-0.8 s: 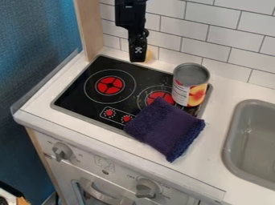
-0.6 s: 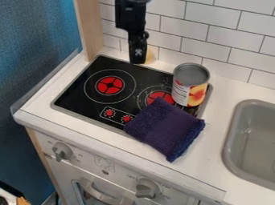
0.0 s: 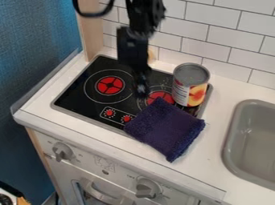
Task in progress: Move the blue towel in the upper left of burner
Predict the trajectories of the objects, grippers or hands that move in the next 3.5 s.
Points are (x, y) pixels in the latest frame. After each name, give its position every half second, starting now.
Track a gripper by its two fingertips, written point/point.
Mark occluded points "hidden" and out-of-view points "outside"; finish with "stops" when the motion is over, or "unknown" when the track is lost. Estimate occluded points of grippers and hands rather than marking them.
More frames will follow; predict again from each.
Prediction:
dark blue towel: (164, 128) (164, 128) (164, 128) (159, 119) (138, 102) (114, 85) (98, 74) (97, 76)
can of peaches: (190, 85) (190, 85) (190, 85) (190, 84) (190, 80) (190, 76) (190, 74) (190, 74)
black robot gripper: (141, 98)/(145, 87) (162, 126)/(167, 113) (163, 134)/(167, 124) (158, 125)/(161, 118) (139, 107)/(141, 101) (116, 88)/(118, 83) (99, 77)/(101, 70) (91, 74)/(94, 67)

